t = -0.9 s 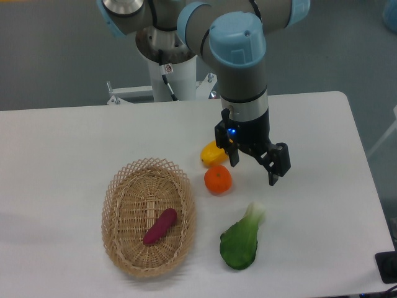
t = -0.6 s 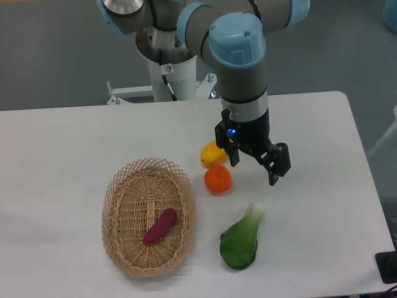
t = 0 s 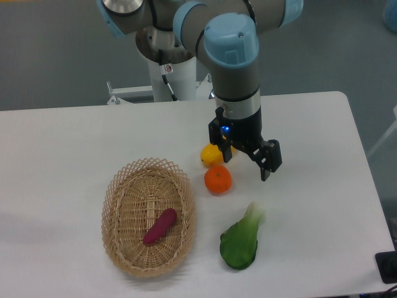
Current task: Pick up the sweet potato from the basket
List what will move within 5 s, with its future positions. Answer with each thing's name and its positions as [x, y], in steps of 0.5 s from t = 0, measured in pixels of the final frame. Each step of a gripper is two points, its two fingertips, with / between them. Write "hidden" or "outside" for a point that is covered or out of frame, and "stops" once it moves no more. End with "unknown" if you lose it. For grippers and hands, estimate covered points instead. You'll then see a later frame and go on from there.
purple sweet potato: [160, 226] [160, 226] [160, 226] [160, 226] [160, 226] [160, 226] [159, 226] [155, 226] [169, 223] [221, 198] [267, 170]
gripper: [264, 177]/[230, 159] [234, 186]/[198, 175] [206, 202]/[172, 191] [186, 214]/[156, 200] [174, 219]/[146, 202] [171, 224]/[143, 208] [169, 227]/[146, 213] [163, 224]/[155, 219] [169, 222]/[162, 218] [227, 197]/[219, 194] [278, 165]/[270, 161]

